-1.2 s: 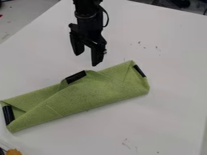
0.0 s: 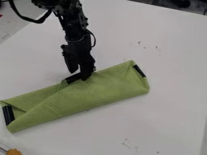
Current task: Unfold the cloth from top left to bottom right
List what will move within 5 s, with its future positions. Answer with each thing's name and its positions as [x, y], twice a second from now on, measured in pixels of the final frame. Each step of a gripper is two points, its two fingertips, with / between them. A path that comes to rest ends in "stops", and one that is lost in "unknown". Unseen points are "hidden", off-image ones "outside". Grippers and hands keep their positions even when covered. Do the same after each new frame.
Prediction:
green cloth: [78, 95] [78, 95] [78, 95] [78, 95] [78, 95] [78, 95] [78, 95] [79, 96] [79, 100] [79, 106] [80, 114]
black robot gripper: [73, 72]/[84, 80] [73, 72]/[84, 79] [74, 72]/[85, 79] [74, 72]/[85, 78] [74, 73]/[85, 79] [75, 74]/[84, 80] [79, 73]/[86, 77] [84, 72]/[87, 73] [94, 95]/[97, 96] [104, 125]/[107, 126] [103, 139]/[119, 142]

